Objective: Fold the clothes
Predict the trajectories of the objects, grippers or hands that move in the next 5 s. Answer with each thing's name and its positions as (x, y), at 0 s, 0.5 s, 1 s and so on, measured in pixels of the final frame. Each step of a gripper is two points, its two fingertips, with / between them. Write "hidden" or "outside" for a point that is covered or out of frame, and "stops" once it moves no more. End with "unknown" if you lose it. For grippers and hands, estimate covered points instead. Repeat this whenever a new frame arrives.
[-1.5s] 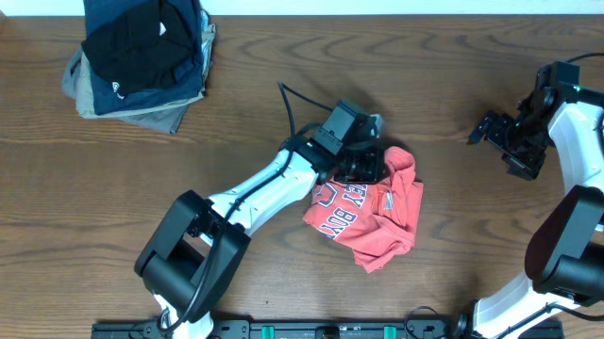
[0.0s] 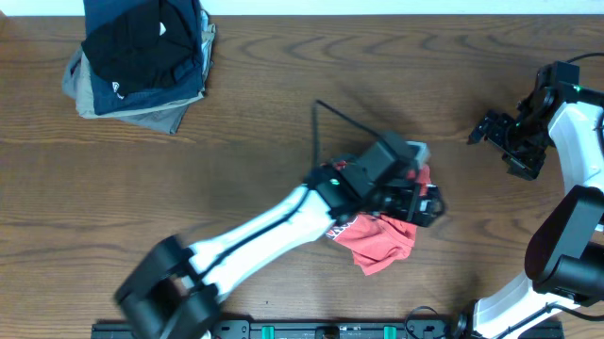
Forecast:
robot's left gripper: (403, 199)/(442, 209) (340, 194)/(377, 198) (372, 204)/(402, 212) (393, 210)/(422, 221) (401, 222)/(428, 235) (404, 215)/(432, 230) (409, 218)/(410, 219) (412, 217)/(413, 217) (399, 194)/(418, 204) (282, 156)/(326, 161) (301, 183)/(334, 190)

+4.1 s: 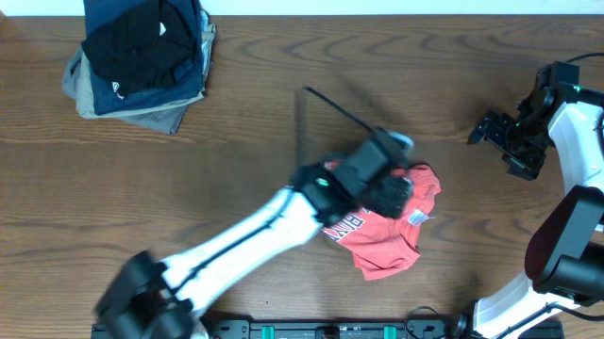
red printed T-shirt: (376, 214) (376, 214) (376, 214) (375, 213) (360, 202) (306, 149) (260, 82) (239, 45) (228, 34) (212, 31) (182, 30)
robot's left gripper: (380, 179)/(410, 194) (274, 156)/(316, 161) (305, 191)/(337, 197) (327, 195)/(349, 201) (325, 191)/(326, 191) (264, 125)/(265, 125) (228, 58)/(230, 58) (205, 22)/(207, 22) (190, 14)/(192, 13) (163, 8)/(165, 8) (128, 16)/(129, 16)

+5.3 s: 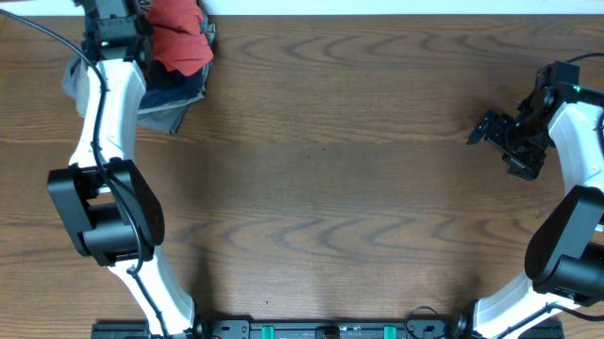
red printed T-shirt: (167, 30) (150, 34) (136, 36) (133, 35) (133, 35) (132, 35) (132, 34) (129, 32) (130, 33) (131, 35) (131, 38)
robot's left gripper: (106, 27)/(109, 25) (70, 74)/(95, 55) (81, 17)/(99, 5) (119, 36)/(120, 35) (128, 39)/(129, 39) (117, 39)/(117, 39) (108, 23)/(109, 23) (108, 30)/(110, 28) outside (117, 12)/(128, 6) (110, 31)/(141, 16)

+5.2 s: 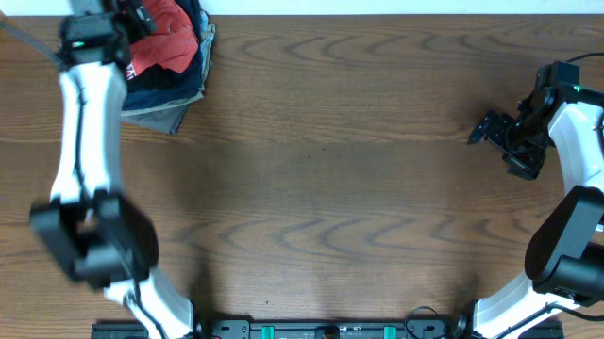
robot's left gripper: (84, 37)/(130, 15) (114, 133)/(164, 107) (163, 215)/(211, 197) (162, 222)/(210, 203) (174, 199)/(219, 191) (159, 192)/(203, 185) (154, 194)/(200, 186) stops

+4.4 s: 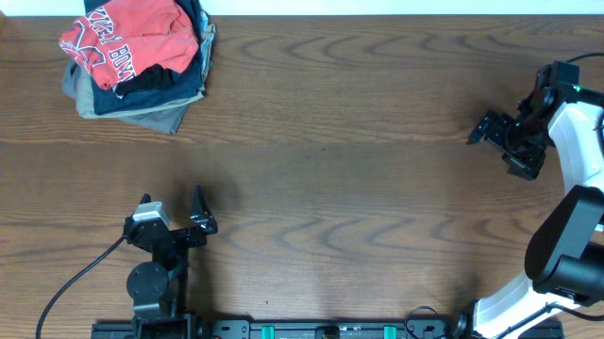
robot's right gripper: (470, 142)/(507, 169) (471, 141)/(508, 168) (469, 111)/(516, 134) (469, 130)/(524, 139) (430, 180)/(475, 177) (430, 189)/(475, 188) (440, 187)/(487, 189) stops

